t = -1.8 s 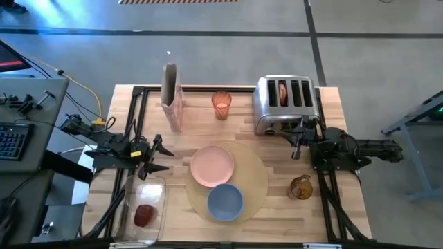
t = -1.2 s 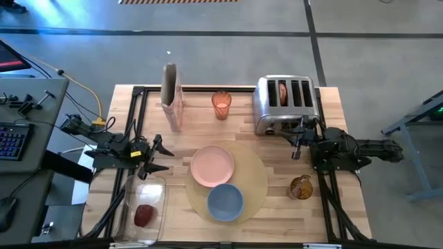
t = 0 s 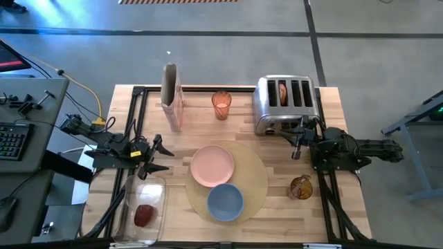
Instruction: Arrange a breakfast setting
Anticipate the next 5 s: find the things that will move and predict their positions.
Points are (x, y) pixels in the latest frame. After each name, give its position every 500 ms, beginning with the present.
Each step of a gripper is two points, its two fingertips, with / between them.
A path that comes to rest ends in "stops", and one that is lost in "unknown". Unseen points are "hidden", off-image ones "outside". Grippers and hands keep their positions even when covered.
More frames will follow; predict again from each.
robot's left gripper: (174, 157)/(170, 169) (174, 156)/(169, 166) (171, 135)/(170, 143) (173, 130)/(177, 136) (167, 135)/(173, 139) (166, 132)/(173, 138) (166, 134)/(177, 139) (166, 129)/(180, 133) (167, 126)/(182, 130) (169, 121)/(184, 122) (166, 116)/(183, 117)

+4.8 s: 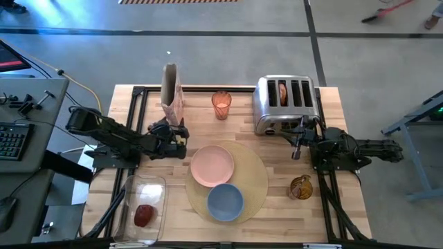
pink cereal bag: (172, 98) (172, 98) (171, 97) (169, 95) (170, 93) (175, 90) (176, 85) (176, 80) (181, 79) (204, 100) (219, 129)
robot's left gripper: (167, 117)/(183, 118) (165, 115)/(181, 114) (168, 114)/(179, 113) (171, 114)/(176, 114) (175, 114)/(175, 114) (177, 112)/(177, 112) (173, 108)/(173, 108) (170, 101)/(170, 101) (174, 97)/(174, 97) (186, 107)/(186, 107) (197, 124)/(197, 124)

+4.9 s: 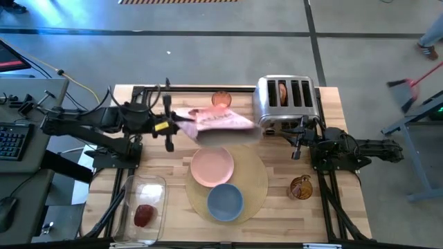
pink cereal bag: (217, 125) (226, 146) (224, 156) (215, 162) (207, 166) (206, 165) (212, 165) (210, 166) (211, 168) (210, 173) (210, 175)
robot's left gripper: (195, 121)/(195, 121) (206, 136)/(206, 136) (206, 142)/(206, 142) (201, 145)/(201, 145) (193, 151)/(193, 151) (198, 150)/(198, 150) (203, 150)/(203, 150) (202, 152)/(202, 152) (202, 157)/(202, 157) stops

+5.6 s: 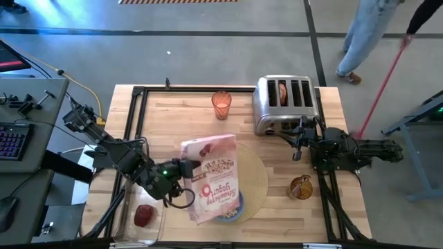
pink cereal bag: (211, 177) (216, 164) (222, 152) (217, 118) (208, 85) (190, 74) (176, 77) (171, 86) stops
robot's left gripper: (201, 162)/(201, 162) (198, 161)/(198, 161) (199, 150)/(199, 150) (197, 123)/(197, 123) (191, 101)/(191, 101) (182, 95)/(182, 95) (176, 101)/(176, 101) (173, 108)/(173, 108) (173, 111)/(173, 111) (173, 113)/(175, 113) (172, 116)/(177, 116)

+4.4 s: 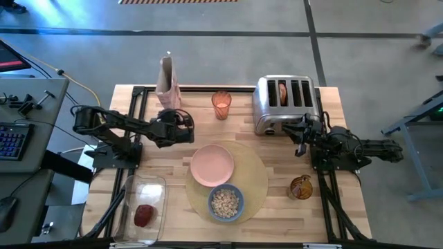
robot's left gripper: (173, 112)/(174, 112) (173, 116)/(177, 116) (170, 116)/(175, 116) (171, 125)/(176, 125) (174, 131)/(180, 132) (187, 138)/(191, 140) (205, 131)/(207, 134) (206, 123)/(207, 127) (204, 118)/(206, 121) (204, 118)/(206, 123) (190, 107)/(194, 112)
robot's right gripper: (283, 128)/(283, 126) (283, 128)/(283, 126) (283, 128)/(283, 126) (283, 128)/(283, 126) (283, 128)/(283, 126) (283, 127)/(283, 125) (284, 127)/(284, 126) (294, 123)/(293, 118) (303, 105)/(305, 98) (289, 91)/(294, 85) (278, 84)/(285, 82)

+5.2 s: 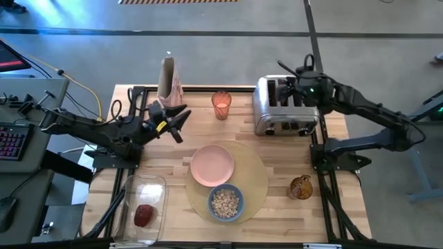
slice of bread: (282, 95) (282, 95) (282, 95) (282, 95) (283, 94) (283, 93) (284, 91) (285, 82) (276, 87) (264, 97) (251, 111)
robot's left gripper: (187, 106)/(191, 110) (186, 109)/(190, 114) (186, 109)/(190, 114) (186, 109)/(190, 114) (186, 108)/(190, 113) (186, 108)/(190, 113) (186, 108)/(190, 113) (186, 108)/(190, 113) (185, 108)/(189, 113) (188, 111)/(192, 116) (191, 116)/(193, 119)
robot's right gripper: (278, 80)/(285, 78) (274, 85)/(281, 85) (274, 90)/(282, 90) (278, 89)/(285, 89) (278, 91)/(283, 90) (282, 91)/(283, 91) (284, 88)/(284, 88) (289, 75)/(289, 75) (289, 75)/(289, 75) (272, 93)/(272, 93) (258, 107)/(258, 107)

